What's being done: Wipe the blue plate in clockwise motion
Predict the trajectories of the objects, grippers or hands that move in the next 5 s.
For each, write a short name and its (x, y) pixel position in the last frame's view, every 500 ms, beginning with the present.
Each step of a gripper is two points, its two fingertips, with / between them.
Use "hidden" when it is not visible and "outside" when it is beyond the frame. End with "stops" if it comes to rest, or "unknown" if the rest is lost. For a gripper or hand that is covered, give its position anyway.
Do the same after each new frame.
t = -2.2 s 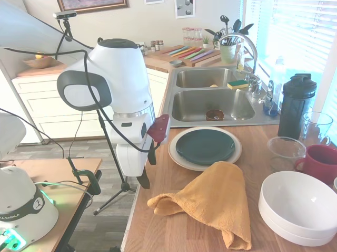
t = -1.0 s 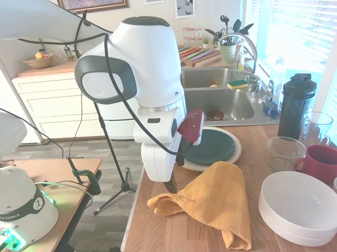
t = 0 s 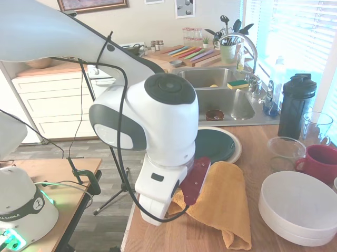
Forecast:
orange towel: (211, 201) (211, 201) (211, 202) (211, 202) (211, 202) (211, 200) (198, 181) (186, 139) (191, 111) (192, 121) (189, 138)
gripper: (165, 216)/(178, 188) (180, 214)/(189, 185) (186, 216)/(194, 187) (187, 214)/(194, 188) (190, 206)/(193, 195) (192, 201)/(192, 198) (186, 164)/(186, 164) (184, 114)/(184, 114) (189, 84)/(189, 84) (190, 100)/(190, 100) (185, 134)/(185, 134)

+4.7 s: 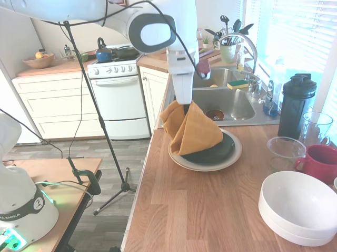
orange towel: (192, 131) (188, 143) (185, 144) (190, 139) (204, 139) (220, 146) (205, 151) (195, 143) (195, 139) (210, 142) (222, 150)
gripper: (189, 115)/(189, 115) (177, 143)/(177, 143) (168, 143)/(168, 143) (176, 128)/(176, 128) (197, 130)/(197, 130) (210, 144)/(210, 144) (191, 148)/(191, 148) (178, 138)/(178, 138) (187, 130)/(187, 130) (208, 137)/(208, 137) (214, 149)/(214, 149)

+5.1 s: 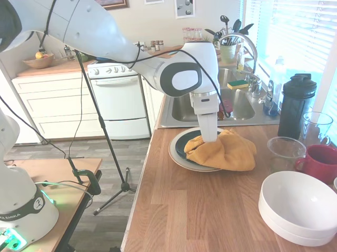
orange towel: (224, 152) (213, 148) (203, 144) (194, 142) (193, 148) (192, 154) (189, 168) (187, 182) (187, 195) (190, 208) (190, 210)
gripper: (212, 151)/(212, 151) (192, 153)/(192, 153) (184, 140)/(184, 140) (185, 123)/(185, 123) (188, 112)/(188, 112) (191, 122)/(191, 122) (191, 137)/(191, 137) (185, 153)/(185, 153) (174, 177)/(174, 177) (170, 203)/(170, 203) (168, 209)/(168, 209)

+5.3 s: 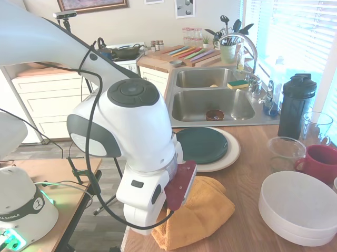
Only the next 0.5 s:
gripper: (167, 211)/(167, 211) (163, 220)/(168, 210)

